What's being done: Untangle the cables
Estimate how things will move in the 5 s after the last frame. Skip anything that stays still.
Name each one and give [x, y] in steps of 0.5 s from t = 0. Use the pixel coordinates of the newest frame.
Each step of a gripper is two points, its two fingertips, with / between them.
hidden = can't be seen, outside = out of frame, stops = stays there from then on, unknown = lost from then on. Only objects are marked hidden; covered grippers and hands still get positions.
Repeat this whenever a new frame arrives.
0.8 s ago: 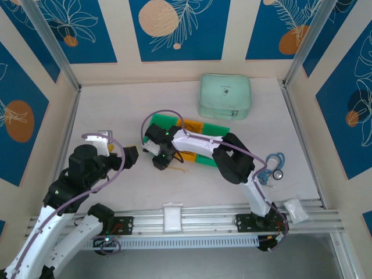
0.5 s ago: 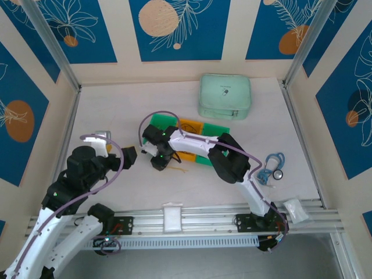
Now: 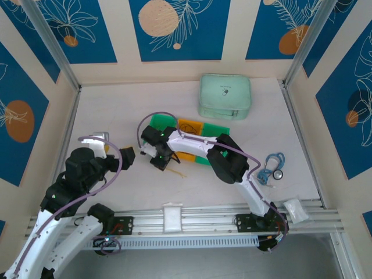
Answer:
yellow cable: [173, 171] [165, 145] [159, 133] [159, 134] [159, 135] stops
robot's left gripper: [109, 146]/[131, 146] [107, 148]/[129, 148] [109, 147]/[132, 148] [116, 146]/[138, 148] [120, 145]/[141, 147] [120, 146]/[141, 148] [120, 147]/[141, 149] [121, 141]/[142, 144] [121, 135]/[143, 138] [110, 130]/[132, 131] [109, 136]/[130, 138]
robot's right gripper: [161, 166]/[161, 165] [156, 142]/[156, 142] [161, 114]/[161, 114] [158, 116]/[158, 116] [159, 114]/[159, 114] [162, 119]/[163, 119] [168, 117]/[170, 117] [193, 113]/[195, 113] [224, 129]/[228, 129] [226, 136]/[230, 135] [229, 135]/[232, 134]

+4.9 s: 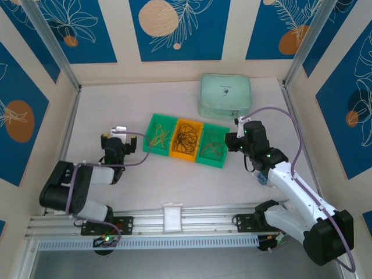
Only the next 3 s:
robot's right gripper: [229, 136]/[232, 135] [238, 132]/[242, 132] [251, 131]/[255, 132] [245, 133]/[249, 133] [237, 130]/[255, 130] stops

